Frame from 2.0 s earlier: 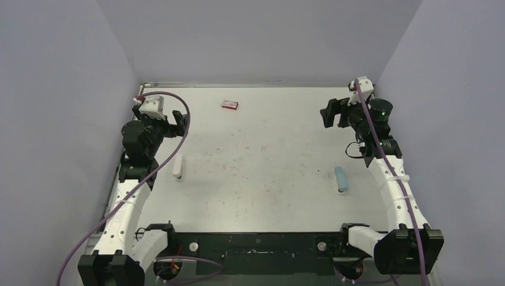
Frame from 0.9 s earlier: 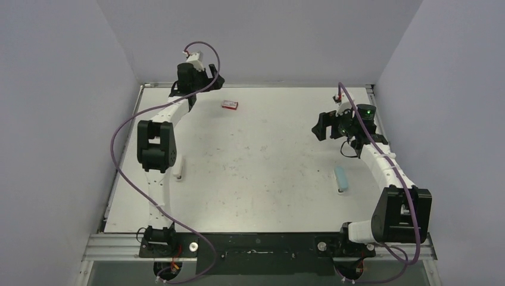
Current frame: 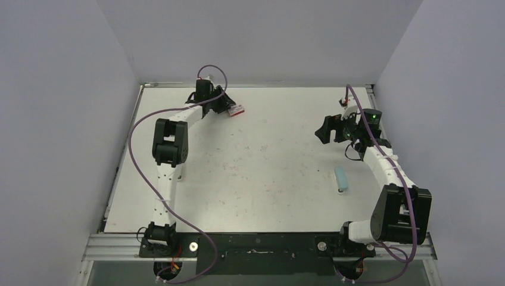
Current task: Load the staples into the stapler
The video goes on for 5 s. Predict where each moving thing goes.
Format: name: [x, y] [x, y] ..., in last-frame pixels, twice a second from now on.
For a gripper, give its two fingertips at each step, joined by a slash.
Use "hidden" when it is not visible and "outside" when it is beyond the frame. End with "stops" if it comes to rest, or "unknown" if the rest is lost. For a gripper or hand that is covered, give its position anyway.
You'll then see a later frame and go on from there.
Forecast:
red and white staple box: [236, 111] hidden hidden hidden [253, 168] [263, 172] stops
robot's left gripper: [231, 108]/[235, 104] [227, 126]/[244, 124] [231, 120]/[249, 123] [238, 119]/[244, 121] [245, 171]/[247, 178] [259, 168]/[260, 179] [262, 167]/[263, 179] stops
robot's right gripper: [316, 132]/[334, 127] [318, 131]/[336, 125] [317, 131]/[334, 126] [316, 132]/[332, 126] [311, 141]/[326, 136] [282, 159]/[291, 158] [272, 162]/[276, 163] [268, 169]/[270, 169] [266, 169]/[269, 170] stops

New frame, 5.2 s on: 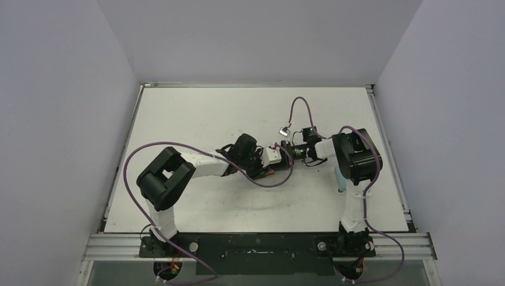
red and white staple box: [266, 172] [269, 171] [269, 170] [268, 169] [268, 169] [267, 170] [263, 171] [263, 170] [272, 174] [280, 177] [279, 177]
robot's left gripper: [264, 168]/[265, 175] [266, 166]/[268, 174] [266, 166]/[268, 173] [266, 166]/[268, 173] [264, 159]/[269, 177] [254, 152]/[260, 170] [239, 159]/[248, 171] [237, 159]/[245, 169] [243, 161]/[250, 170] [262, 170]/[266, 189] [270, 170]/[273, 185]
robot's right gripper: [268, 169]/[269, 170] [274, 169]/[275, 170] [271, 168]/[273, 170] [267, 168]/[269, 170] [271, 169]/[272, 170] [277, 167]/[282, 165] [269, 175]/[272, 159] [264, 173]/[264, 165] [275, 174]/[275, 167] [282, 180]/[282, 173] [282, 181]/[281, 174]

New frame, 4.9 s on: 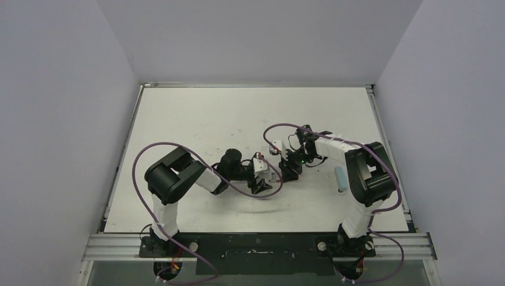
robot's left gripper: [270, 170]/[273, 186] [271, 174]/[273, 181] [271, 174]/[272, 181] [269, 174]/[271, 181] [269, 174]/[270, 181] [269, 174]/[270, 181] [265, 165]/[269, 186] [255, 142]/[265, 162] [247, 150]/[257, 170] [251, 146]/[258, 165] [219, 123]/[234, 134]
robot's right gripper: [282, 181]/[281, 174] [281, 181]/[281, 174] [282, 182]/[282, 174] [285, 183]/[284, 173] [286, 181]/[286, 174] [289, 182]/[288, 173] [295, 185]/[297, 170] [326, 163]/[343, 150] [334, 186]/[349, 176] [322, 180]/[326, 174] [275, 157]/[277, 150]

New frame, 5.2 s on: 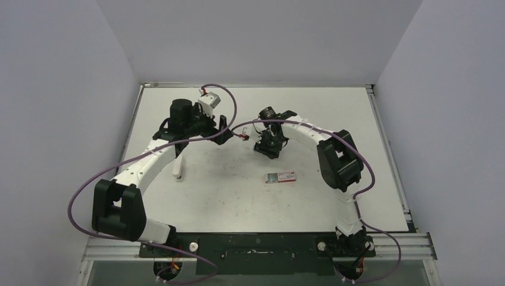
light blue stapler: hidden [265, 150] [265, 151] [266, 152] [263, 147] [260, 143] [266, 143] [267, 146] [270, 141] [269, 137] [269, 136]
robot's left gripper: [217, 124]/[233, 134] [230, 125]/[244, 138] [268, 136]/[269, 154] [275, 149]/[273, 162] [275, 152]/[274, 157] [271, 132]/[272, 137] [277, 135]/[278, 140] [279, 135]/[280, 139] [275, 127]/[276, 131] [258, 119]/[259, 122] [253, 124]/[255, 128]
robot's right gripper: [271, 158]/[272, 150] [290, 161]/[298, 145] [302, 167]/[310, 153] [305, 172]/[314, 159] [304, 172]/[313, 159] [280, 157]/[286, 141] [273, 151]/[278, 133] [274, 148]/[276, 139] [279, 147]/[281, 142] [284, 140]/[286, 136] [286, 138]/[288, 134]

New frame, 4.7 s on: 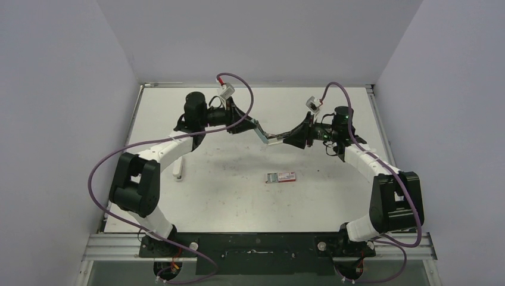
light blue stapler: [268, 135] [269, 136] [273, 136] [275, 138] stops
robot's left gripper: [254, 121]/[256, 124] [253, 124]/[255, 127] [259, 119]/[261, 123] [267, 118]/[270, 122] [276, 123]/[284, 132] [274, 126]/[282, 133] [275, 125]/[283, 133] [277, 127]/[283, 132] [277, 129]/[281, 132] [275, 130]/[279, 132] [265, 127]/[268, 128]

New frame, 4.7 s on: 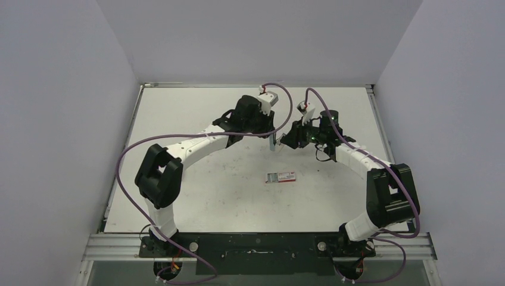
light blue stapler: [275, 141] [275, 141] [275, 137] [286, 133] [281, 141] [277, 146] [278, 148] stops
robot's left gripper: [270, 128]/[273, 130] [265, 127]/[269, 128] [261, 125]/[264, 125] [249, 134]/[250, 133] [267, 119]/[278, 120] [272, 128]/[284, 129] [274, 134]/[282, 134] [276, 135]/[281, 134] [269, 136]/[272, 135] [268, 137]/[273, 136] [270, 139]/[270, 139]
robot's right gripper: [281, 140]/[285, 137] [281, 141]/[286, 138] [286, 138]/[290, 136] [293, 128]/[296, 127] [282, 137]/[286, 135] [281, 142]/[285, 139] [281, 142]/[285, 139] [282, 142]/[286, 139] [286, 141]/[290, 139] stops

